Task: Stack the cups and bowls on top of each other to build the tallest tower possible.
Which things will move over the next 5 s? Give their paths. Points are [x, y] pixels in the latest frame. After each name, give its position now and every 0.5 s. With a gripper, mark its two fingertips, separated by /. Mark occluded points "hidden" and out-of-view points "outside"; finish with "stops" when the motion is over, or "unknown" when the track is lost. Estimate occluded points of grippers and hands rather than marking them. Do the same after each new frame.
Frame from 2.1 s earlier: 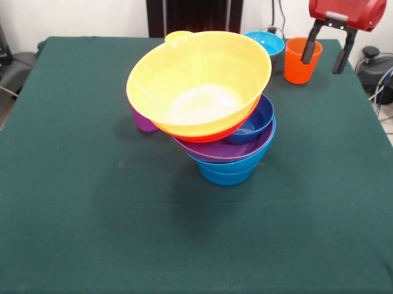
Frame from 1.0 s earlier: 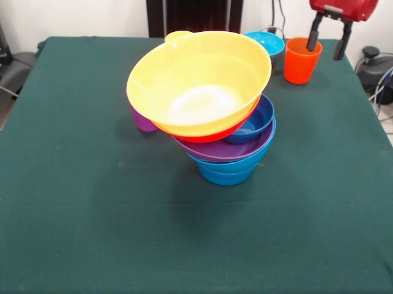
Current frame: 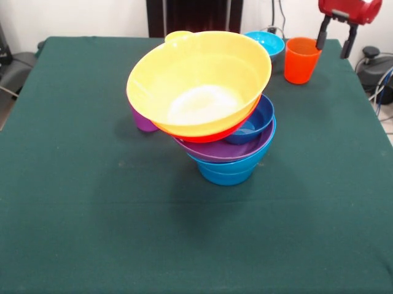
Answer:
gripper: [342, 57]/[324, 50] [362, 35]/[342, 30] [351, 34]/[332, 27] [318, 42]/[302, 35] [311, 51]/[295, 43] [319, 52]/[303, 45] [322, 52]/[307, 44] [322, 53]/[306, 46] [328, 63]/[312, 56] [327, 60]/[311, 53] [347, 42]/[330, 35]

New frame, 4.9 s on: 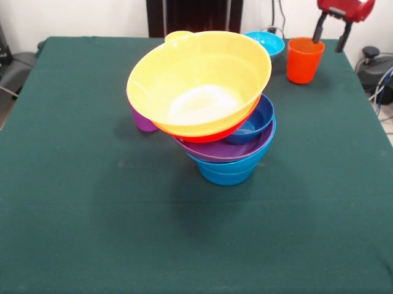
orange cup: [305, 60] [305, 61] [305, 61] [305, 61] [305, 61] [305, 61] [304, 61] [301, 59] [294, 55] [300, 40] [336, 8]
gripper: [345, 44]/[327, 37] [354, 37]/[336, 30] [336, 46]/[319, 39] [322, 60]/[305, 52] [322, 69]/[305, 62] [326, 74]/[309, 68] [326, 68]/[310, 62] [316, 62]/[305, 57] [308, 57]/[308, 57] [318, 37]/[318, 37] [361, 2]/[361, 2]

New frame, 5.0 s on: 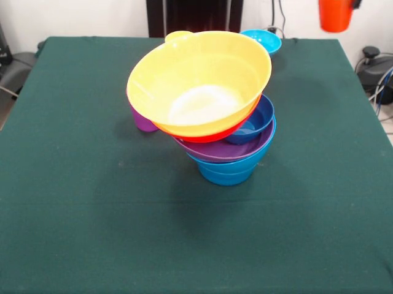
orange cup: [336, 8] [362, 0] hidden hidden hidden hidden [233, 0] [233, 2] [232, 6] [229, 9] [220, 13]
gripper: [353, 8]/[353, 8] outside outside outside outside outside outside outside outside [251, 5]/[251, 5] [243, 7]/[243, 7]

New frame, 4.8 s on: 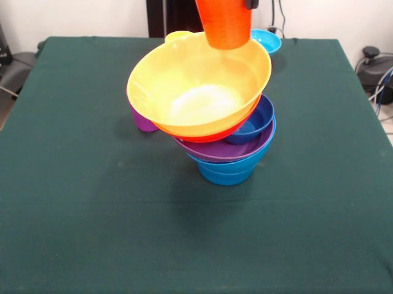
orange cup: [224, 12] [215, 16] [213, 33] [210, 51] [212, 61] [218, 63] [219, 64] [215, 64] [213, 64] [212, 69] [199, 90]
gripper: [245, 7]/[245, 7] [238, 11]/[238, 11] [233, 33]/[233, 33] [233, 55]/[233, 55] [234, 64]/[234, 64] [243, 65]/[243, 65] [241, 65]/[241, 65] [236, 65]/[236, 65] [236, 65]/[236, 65] [236, 65]/[236, 65] [245, 70]/[217, 63]

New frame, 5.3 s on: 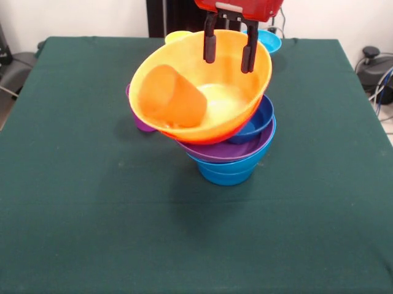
orange cup: [171, 97] [170, 82] [170, 92] [172, 95] [169, 89] stops
gripper: [243, 71]/[216, 63] [241, 71]/[213, 63] [240, 71]/[211, 63] [240, 53]/[209, 45] outside outside outside [319, 21]/[286, 17] [310, 45]/[280, 40] [288, 56]/[263, 50] [283, 55]/[260, 48]

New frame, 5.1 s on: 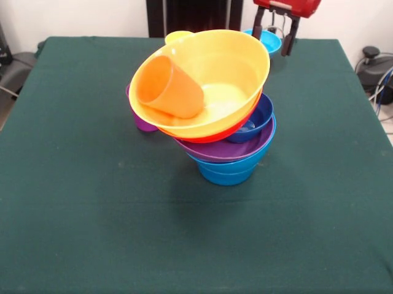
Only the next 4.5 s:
gripper: [283, 54]/[260, 47] [293, 58]/[271, 51] [293, 68]/[273, 61] [284, 63]/[266, 55] [281, 45]/[263, 37] [293, 40]/[274, 32] [294, 43]/[276, 34] [284, 47]/[268, 39] [279, 47]/[263, 38] [282, 46]/[267, 37]

